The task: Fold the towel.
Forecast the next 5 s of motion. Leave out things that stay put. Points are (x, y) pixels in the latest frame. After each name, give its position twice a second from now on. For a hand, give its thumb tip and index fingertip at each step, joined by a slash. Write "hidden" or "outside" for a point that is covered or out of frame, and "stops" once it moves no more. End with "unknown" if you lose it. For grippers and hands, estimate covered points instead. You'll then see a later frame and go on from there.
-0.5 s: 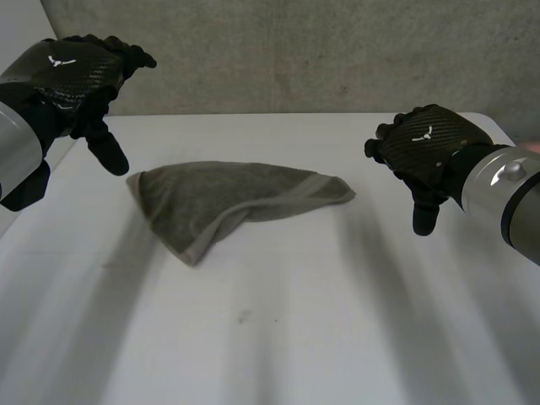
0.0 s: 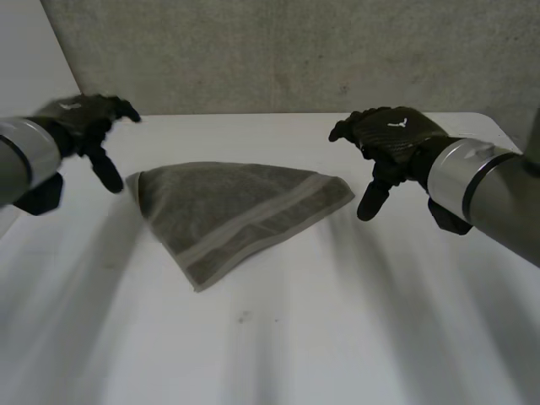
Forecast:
gray towel: (227, 212) (227, 212) (227, 212) (227, 212) (220, 204) (226, 224) (246, 230) (266, 237) (285, 243) stops
left five-fingered robot hand: (117, 189)/(138, 120) (122, 196)/(141, 140) (126, 202)/(144, 161) (133, 201)/(144, 182) (134, 155)/(147, 135) (207, 173)/(225, 143) (218, 207)/(235, 179) (229, 242)/(245, 215) (240, 276)/(255, 251) (232, 283)/(243, 241) (224, 290)/(231, 231)
right five-fingered robot hand: (364, 217)/(332, 139) (359, 235)/(327, 161) (354, 252)/(322, 183) (350, 268)/(318, 202) (337, 240)/(321, 170) (226, 260)/(229, 186) (272, 265)/(264, 197) (317, 269)/(298, 207) (363, 274)/(333, 217) (372, 253)/(351, 210) (381, 232)/(369, 204)

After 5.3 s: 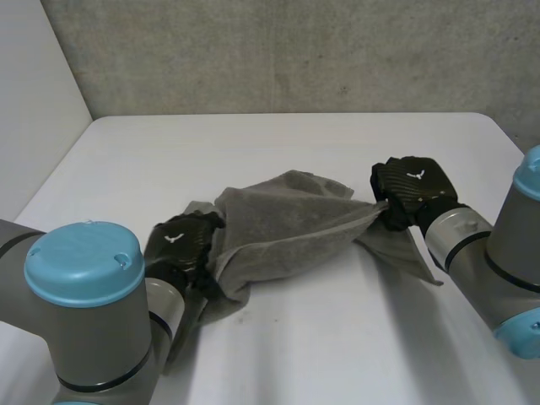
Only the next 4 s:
gray towel: (283, 244) (283, 241) (282, 238) (282, 235) (272, 155) (273, 139) (283, 206) (278, 217) (273, 228)
left five-fingered robot hand: (219, 294)/(224, 225) (189, 266)/(197, 211) (158, 237)/(170, 197) (127, 208)/(143, 182) (127, 165)/(139, 144) (124, 169)/(135, 149) (120, 236)/(130, 211) (118, 268)/(132, 234) (116, 299)/(134, 257)
right five-fingered robot hand: (386, 219)/(380, 200) (406, 214)/(390, 192) (425, 209)/(400, 183) (444, 204)/(410, 175) (407, 167)/(378, 139) (388, 186)/(367, 153) (399, 270)/(387, 226) (418, 266)/(408, 234) (436, 262)/(428, 242)

